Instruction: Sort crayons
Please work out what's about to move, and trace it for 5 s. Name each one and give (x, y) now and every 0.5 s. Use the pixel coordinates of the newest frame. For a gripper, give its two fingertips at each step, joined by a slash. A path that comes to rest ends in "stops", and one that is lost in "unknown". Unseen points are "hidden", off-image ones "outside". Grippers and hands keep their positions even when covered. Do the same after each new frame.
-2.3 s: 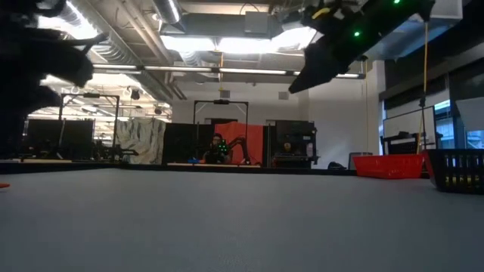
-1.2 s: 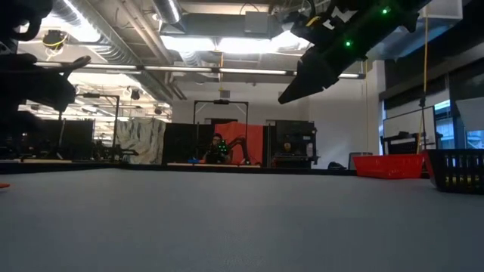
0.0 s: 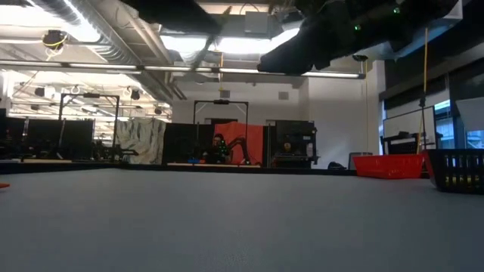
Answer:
yellow crayon: (208, 44) (240, 25) (244, 35) (262, 42) (318, 54) hidden hidden hidden hidden hidden hidden
robot's left gripper: (219, 31)/(219, 31) (243, 10)/(243, 10) (250, 17)/(250, 16) (239, 23)/(238, 20) (214, 45)/(211, 44) (215, 44)/(211, 43) (219, 44)/(216, 44) (216, 52)/(213, 50) (102, 141)/(91, 138) outside outside
robot's right gripper: (262, 60)/(258, 68) (250, 32)/(247, 45) (229, 36)/(228, 44) (242, 54)/(241, 55) (339, 86)/(338, 88) (478, 126)/(477, 126) outside (383, 80)/(384, 83) (292, 52)/(295, 51) (267, 87)/(270, 85) (262, 83)/(266, 82)

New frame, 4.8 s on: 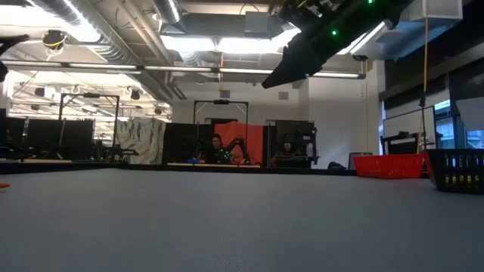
yellow crayon: hidden hidden hidden (89, 77) (143, 70) (197, 60) (215, 58) (263, 68) (389, 85) (445, 112) (455, 146)
robot's left gripper: outside outside outside (24, 103)/(23, 102) (152, 69)/(151, 68) (214, 55)/(214, 55) (222, 49)/(222, 48) (220, 41)/(216, 37) (213, 42)/(207, 38) (212, 44)/(207, 40) (214, 45)/(209, 42)
robot's right gripper: (264, 86)/(267, 83) (262, 84)/(266, 82) (260, 81)/(264, 80) (258, 69)/(256, 73) (231, 60)/(224, 74) (222, 16)/(213, 36) (216, 26)/(215, 30) (240, 51)/(239, 52) (359, 61)/(358, 62) (472, 113)/(470, 112) outside

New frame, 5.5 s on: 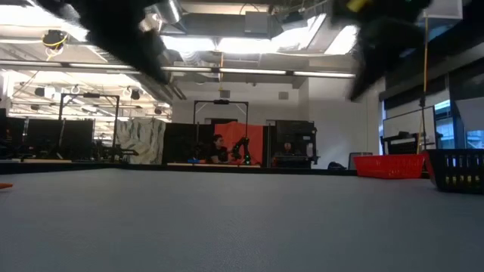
yellow crayon: hidden hidden hidden hidden hidden hidden (2, 146) (79, 115) (166, 74) (193, 46) (201, 27)
orange crayon: (4, 186) (4, 186) (4, 186) (4, 186) (4, 186) (9, 190) (14, 193) stops
robot's left gripper: (169, 82)/(161, 78) outside outside outside outside outside outside (98, 99)/(97, 99) (192, 67)/(192, 68) (212, 33)/(212, 33) outside
robot's right gripper: (357, 103)/(355, 101) (260, 68)/(261, 66) (253, 97)/(254, 94) (250, 102)/(251, 99) (249, 102)/(249, 100) (248, 102)/(249, 99) (248, 101)/(249, 99) (249, 104)/(247, 103) (236, 92)/(234, 94) (215, 62)/(213, 75) (196, 7)/(198, 26)

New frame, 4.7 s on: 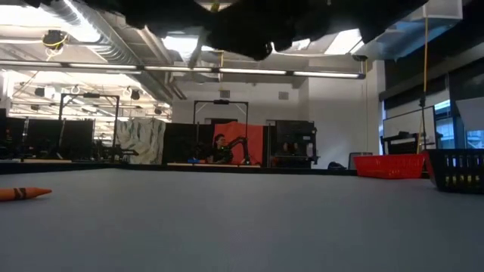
yellow crayon: (203, 36) (200, 23) (214, 19) (270, 26) (390, 75) (463, 136) (461, 181) stops
robot's left gripper: (214, 22)/(213, 22) outside outside (197, 0)/outside (195, 10)/(190, 3) (194, 3)/outside (189, 18)/(184, 8) (23, 136)/(2, 121) outside outside outside
robot's right gripper: (206, 25)/(204, 43) outside/(192, 16) (192, 16)/(193, 18) (259, 38)/(260, 39) (393, 89)/(393, 90) outside (456, 124)/(457, 122) (315, 38)/(318, 45) (284, 66)/(288, 69) (281, 71)/(285, 74) (281, 72)/(286, 76)

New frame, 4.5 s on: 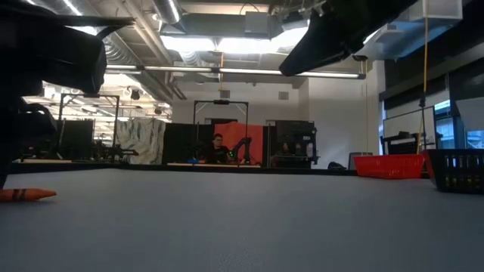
orange crayon: (20, 195) (18, 196) (132, 69) hidden hidden hidden hidden hidden hidden (346, 113) (357, 133)
robot's left gripper: outside outside (146, 64)/(145, 64) outside outside outside outside (166, 9)/(163, 5) (164, 51)/(161, 49) (153, 47)/(147, 43) (151, 46)/(145, 41)
robot's right gripper: (281, 71)/(285, 74) (281, 72)/(286, 76) (276, 63)/(280, 67) outside outside outside outside (300, 49)/(301, 49) (335, 100)/(336, 100) (350, 125)/(352, 124) (361, 142)/(362, 141)

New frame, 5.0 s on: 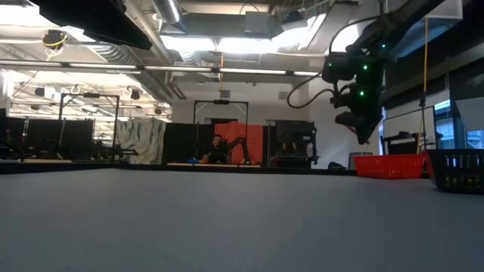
robot's left gripper: (151, 46)/(145, 41) (151, 46)/(145, 41) (151, 46)/(145, 41) (155, 47)/(149, 42) (128, 30)/(113, 14) outside outside outside outside outside outside
robot's right gripper: (361, 142)/(362, 141) (377, 156)/(378, 155) (376, 156)/(383, 151) (326, 104)/(333, 102) (282, 51)/(288, 55) (264, 12)/(265, 23) (256, 3)/(255, 15) stops

